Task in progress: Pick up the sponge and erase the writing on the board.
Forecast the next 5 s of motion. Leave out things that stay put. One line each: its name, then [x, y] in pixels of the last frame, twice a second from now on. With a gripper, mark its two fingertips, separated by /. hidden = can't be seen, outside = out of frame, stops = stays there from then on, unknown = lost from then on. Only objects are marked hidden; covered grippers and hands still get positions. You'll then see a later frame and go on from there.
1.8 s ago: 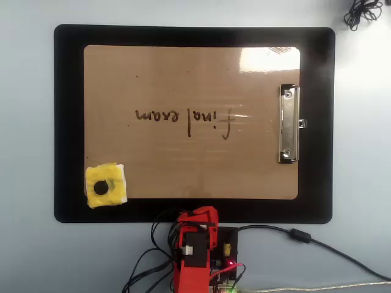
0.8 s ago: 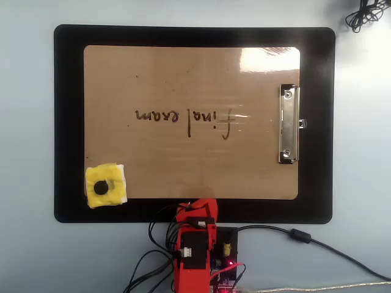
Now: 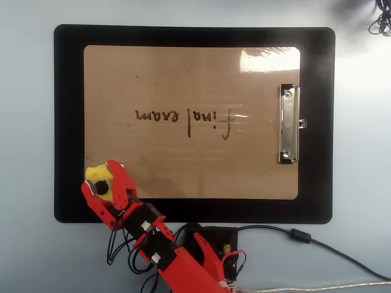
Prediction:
yellow sponge with black knob: [106, 186] [106, 186] [106, 186] [106, 186] [106, 186] [106, 186] [106, 186] [134, 167] [203, 138] [227, 120] [226, 132]
red robot gripper: [87, 181]/[109, 161] [94, 178]/[112, 159] [84, 187]/[101, 166] [87, 187]/[101, 168] [89, 187]/[100, 171] [92, 186]/[100, 172] [94, 186]/[101, 173] [123, 162]/[134, 153] [197, 124]/[207, 124] [225, 104]/[235, 106] [225, 116]/[234, 118]

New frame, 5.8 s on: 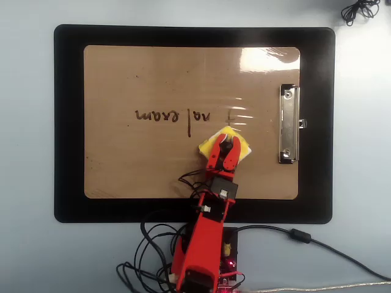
yellow sponge with black knob: [225, 150] [227, 149] [233, 136] [231, 131] [228, 119] [213, 128] [203, 122] [196, 129] [190, 144] [184, 144] [177, 146]
red robot gripper: [224, 134]/[234, 137] [228, 134]/[237, 137] [234, 121]/[243, 124] [232, 116]/[241, 119] [229, 104]/[239, 106] [212, 113]/[222, 115] [201, 107]/[211, 108] [194, 114]/[203, 114] [186, 130]/[196, 129] [180, 130]/[189, 129] [172, 132]/[182, 131]

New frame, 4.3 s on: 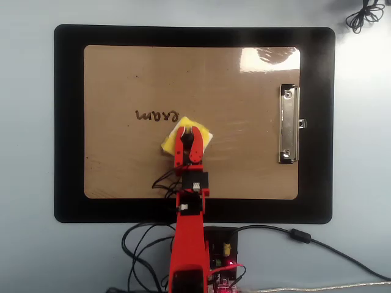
yellow sponge with black knob: [187, 141] [179, 148] [175, 144] [163, 137] [155, 147] [136, 119] [122, 108] [106, 157] [105, 180] [107, 172] [106, 173]
red robot gripper: [183, 127]/[193, 126] [174, 134]/[184, 132] [169, 131]/[179, 129] [156, 124]/[166, 121] [147, 134]/[156, 131] [126, 106]/[136, 102] [111, 95]/[120, 91] [94, 145]/[103, 140] [91, 169]/[100, 162] [92, 161]/[104, 152] [76, 162]/[96, 149]

